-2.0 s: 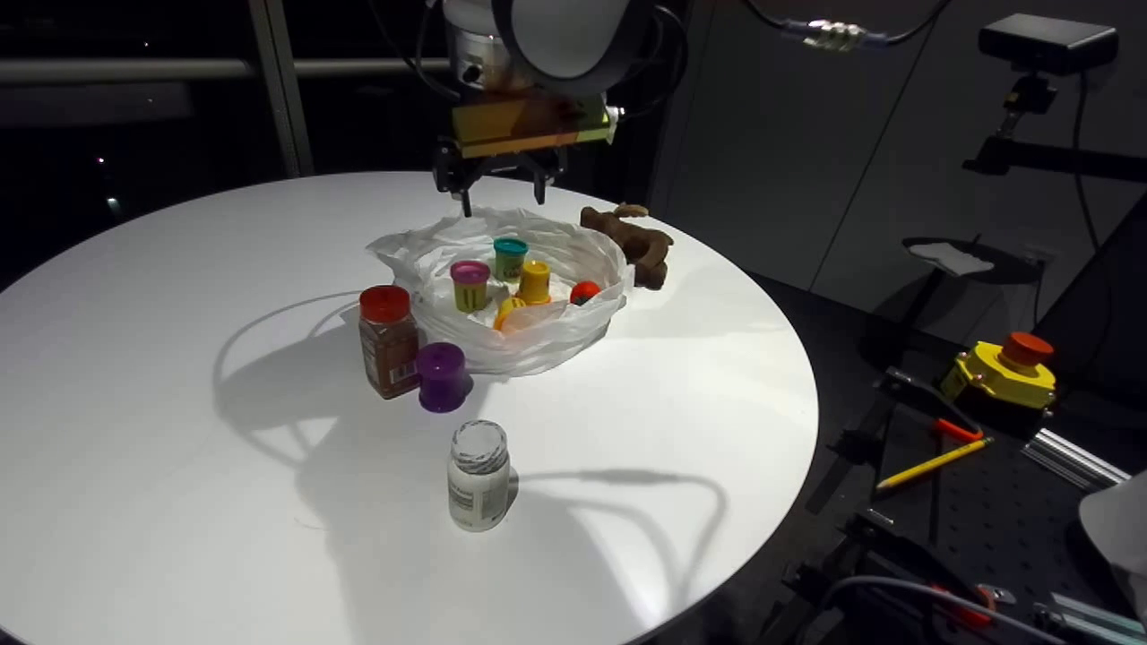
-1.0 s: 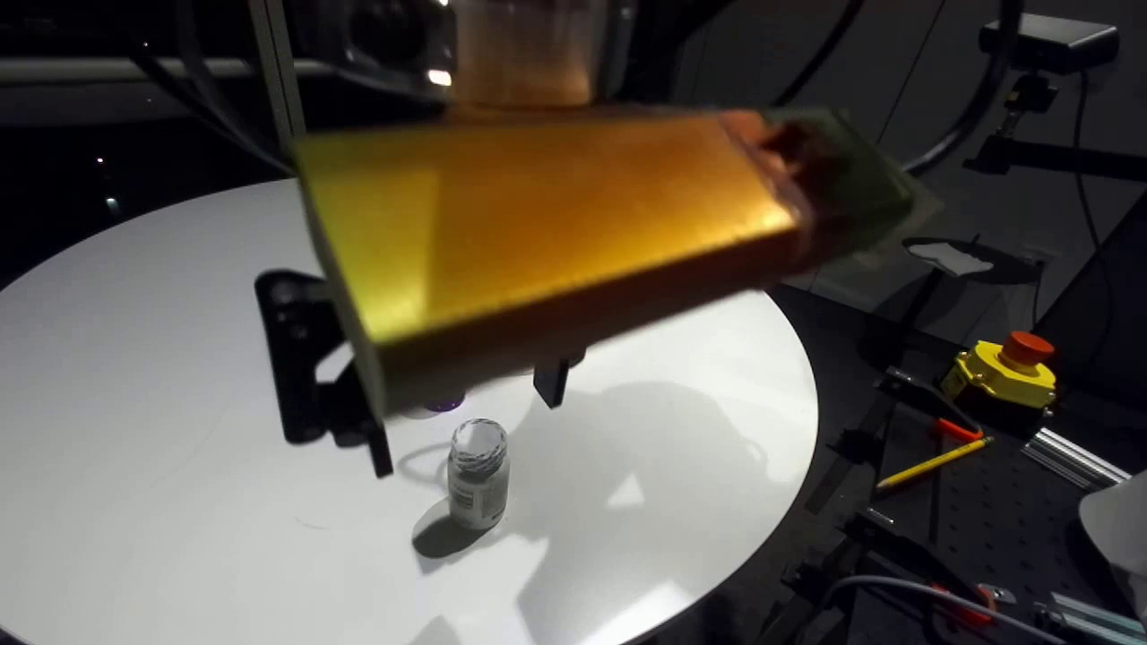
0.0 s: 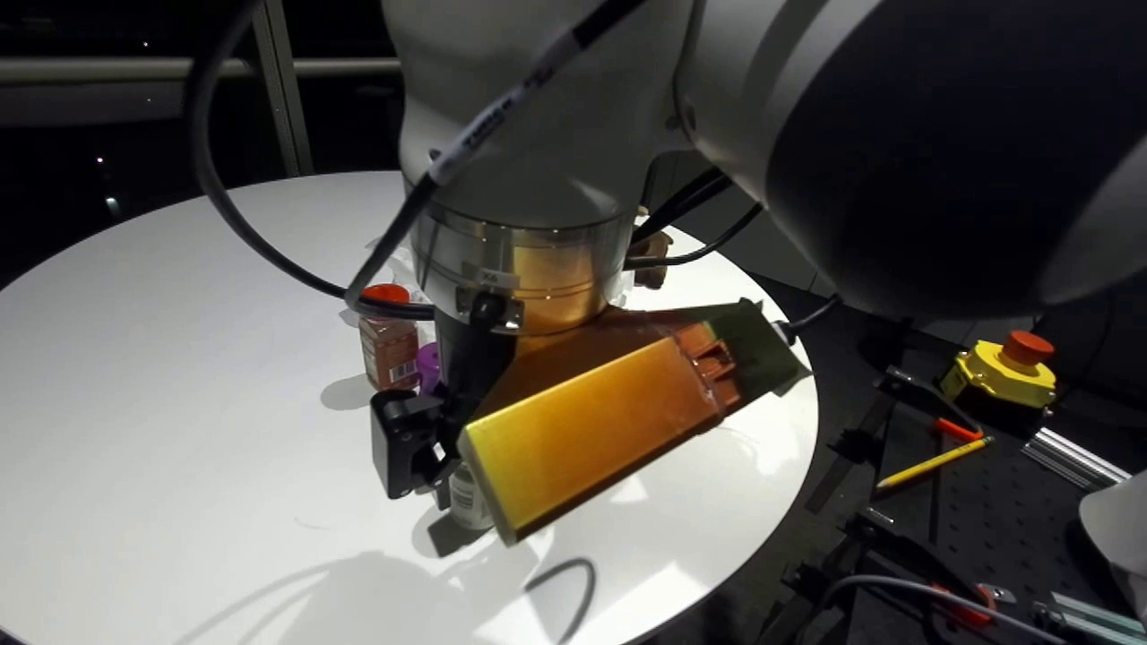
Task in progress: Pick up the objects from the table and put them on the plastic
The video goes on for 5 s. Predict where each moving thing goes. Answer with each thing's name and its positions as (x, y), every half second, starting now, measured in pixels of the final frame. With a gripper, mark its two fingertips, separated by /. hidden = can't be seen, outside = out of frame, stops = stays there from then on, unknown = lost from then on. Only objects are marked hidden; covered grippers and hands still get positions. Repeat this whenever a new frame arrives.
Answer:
white pill bottle: (479, 475) (479, 474) (487, 468) (486, 317) (507, 238) (518, 234) (514, 257) (511, 280) (513, 290) stops
gripper: (553, 438)/(443, 494) (535, 436)/(442, 479) (513, 448)/(464, 471) (508, 316)/(459, 329) (527, 208)/(485, 211) (543, 227)/(507, 227) (535, 238)/(501, 236) (529, 266)/(495, 265) (536, 255)/(482, 253) (475, 180)/(382, 172) (424, 218)/(317, 236)

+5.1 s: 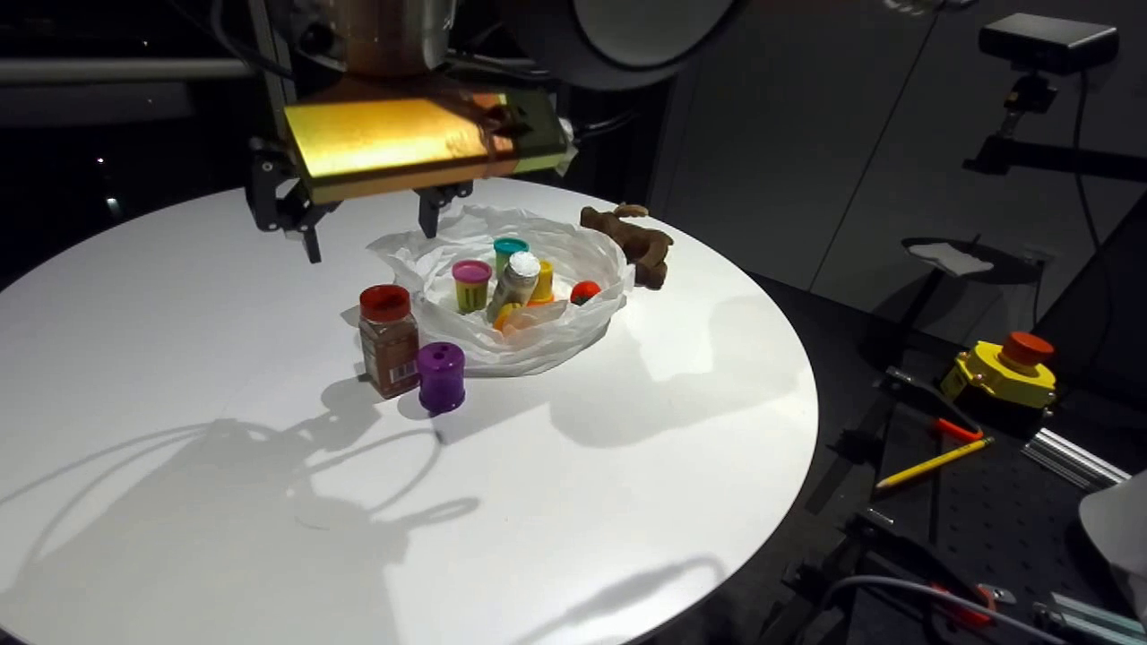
red-lidded spice jar: (389, 340) (389, 340) (389, 340) (399, 317) (427, 246) (456, 176) (481, 167) (492, 189) (478, 212) (467, 234) (466, 245)
gripper: (420, 227)/(314, 250) (412, 271)/(321, 307) (421, 282)/(340, 321) (411, 306)/(359, 330) (425, 275)/(389, 288) (466, 151)/(430, 154) (508, 139)/(475, 139) (508, 177)/(477, 176) (488, 205)/(457, 202) (485, 224)/(454, 222) (499, 210)/(444, 209)

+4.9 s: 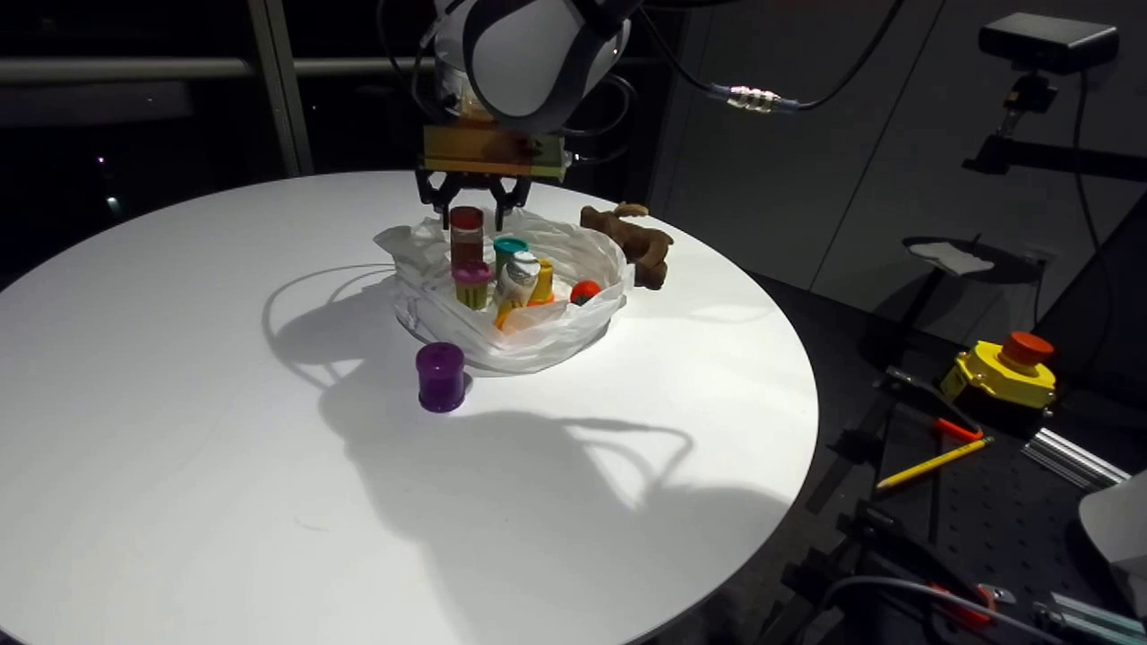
purple plastic cup: (441, 376) (441, 376) (441, 376) (441, 376) (441, 376) (447, 374) (456, 369) (461, 319) (550, 242) (615, 240) (610, 243)
gripper: (494, 226)/(449, 225) (501, 166)/(431, 170) (468, 253)/(366, 285) (476, 373)/(383, 422) (498, 362)/(416, 402) (502, 355)/(423, 388) (480, 369)/(440, 385) (477, 335)/(440, 345) (564, 238)/(530, 243) (628, 250)/(597, 252) (619, 259)/(590, 256)

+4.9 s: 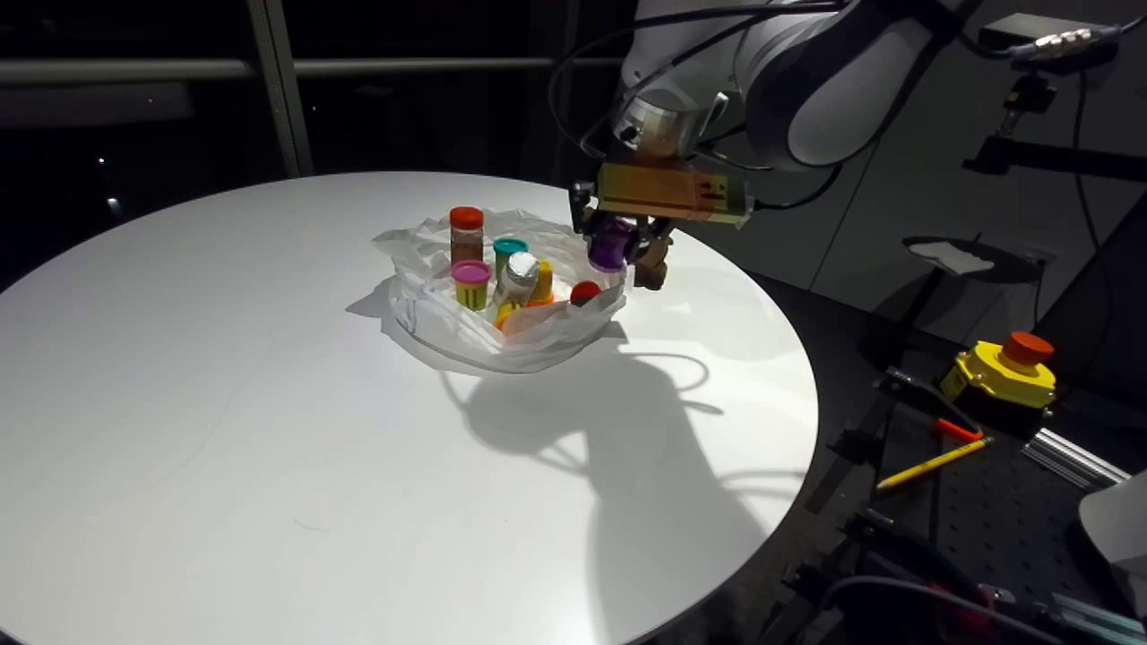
purple plastic cup: (613, 242) (593, 254) (574, 240) (563, 242) (563, 258) stops
gripper: (622, 256)/(592, 253) (604, 269)/(575, 265) (584, 251)/(557, 245) (572, 253)/(546, 247) (593, 248)/(546, 240) (625, 200)/(568, 191) (688, 197)/(630, 196) (695, 227)/(639, 230) (686, 241)/(632, 239) (676, 241)/(626, 233) (656, 249)/(630, 243)

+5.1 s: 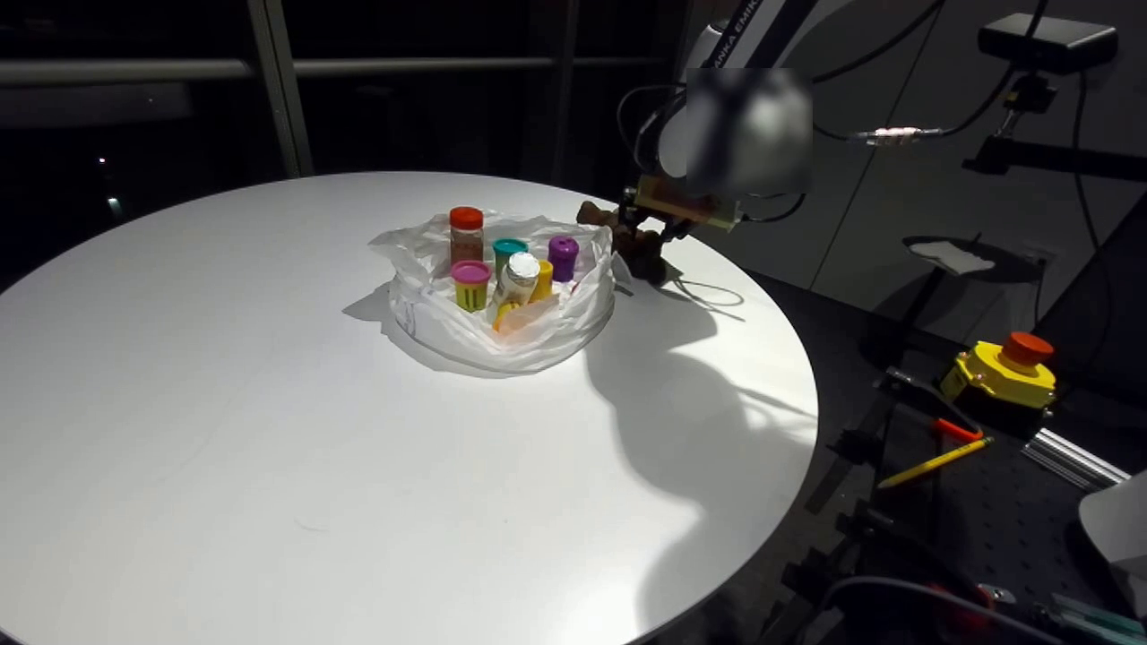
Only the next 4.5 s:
brown plush moose: (627, 240) (640, 226) (649, 180) (603, 135) (487, 147) (473, 184) (493, 207) (500, 227) (489, 245) (486, 247)
gripper: (654, 248)/(633, 243) (659, 238)/(653, 237) (688, 171)/(682, 169) (630, 132)/(623, 130) (518, 144)/(509, 141) (513, 181)/(504, 178) (528, 202)/(520, 200) (532, 225)/(524, 223) (544, 227)/(502, 217) (592, 196)/(535, 182)

